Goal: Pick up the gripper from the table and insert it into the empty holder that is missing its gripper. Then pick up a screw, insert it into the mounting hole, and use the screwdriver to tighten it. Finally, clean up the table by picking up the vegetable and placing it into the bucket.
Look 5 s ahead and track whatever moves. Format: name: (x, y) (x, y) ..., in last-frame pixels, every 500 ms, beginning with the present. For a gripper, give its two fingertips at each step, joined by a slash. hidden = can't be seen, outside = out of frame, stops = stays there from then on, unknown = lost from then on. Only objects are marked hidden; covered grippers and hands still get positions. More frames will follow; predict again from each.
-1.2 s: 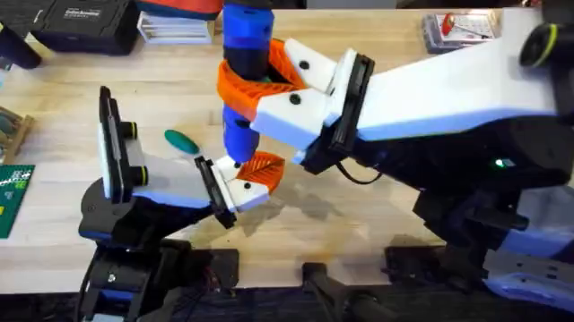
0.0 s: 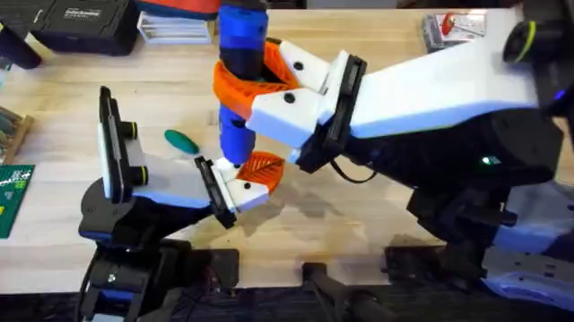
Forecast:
blue electric screwdriver: (240, 83) (297, 80) (353, 77) (409, 74) (406, 90) stops
left gripper: (284, 159)/(284, 162) (284, 159)/(284, 162) (284, 159)/(284, 162) (284, 159)/(284, 162) (284, 159)/(284, 162) (284, 159)/(284, 162) (278, 151)/(286, 163) (263, 131)/(291, 166) (189, 116)/(238, 123) (131, 112)/(183, 101) (139, 145)/(181, 114)
right gripper: (217, 65)/(240, 47) (274, 71)/(291, 52) (331, 77)/(343, 58) (388, 83)/(394, 63) (384, 101)/(396, 71) (378, 102)/(405, 57) (365, 91)/(404, 52) (337, 89)/(380, 54) (330, 83)/(375, 49) stops

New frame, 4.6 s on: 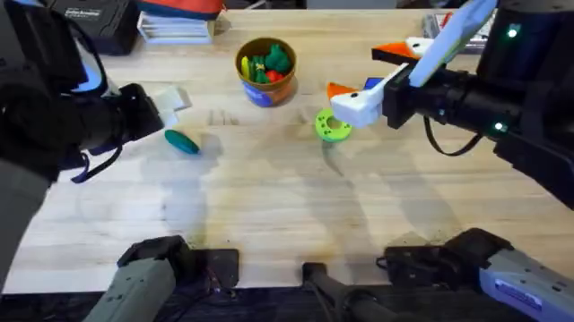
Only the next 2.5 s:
green toy cucumber: (181, 141) (181, 141) (181, 144) (187, 113) (223, 61) (263, 55)
left gripper: (121, 112)/(173, 98) (143, 154)/(183, 118) (160, 150)/(185, 129) (177, 115)/(193, 102) (214, 60)/(231, 49) (255, 52)/(272, 43)
right gripper: (328, 83)/(372, 50) (328, 82)/(372, 50) (329, 85)/(372, 47) (328, 82)/(370, 41) (326, 74)/(368, 33) (326, 73)/(368, 32)

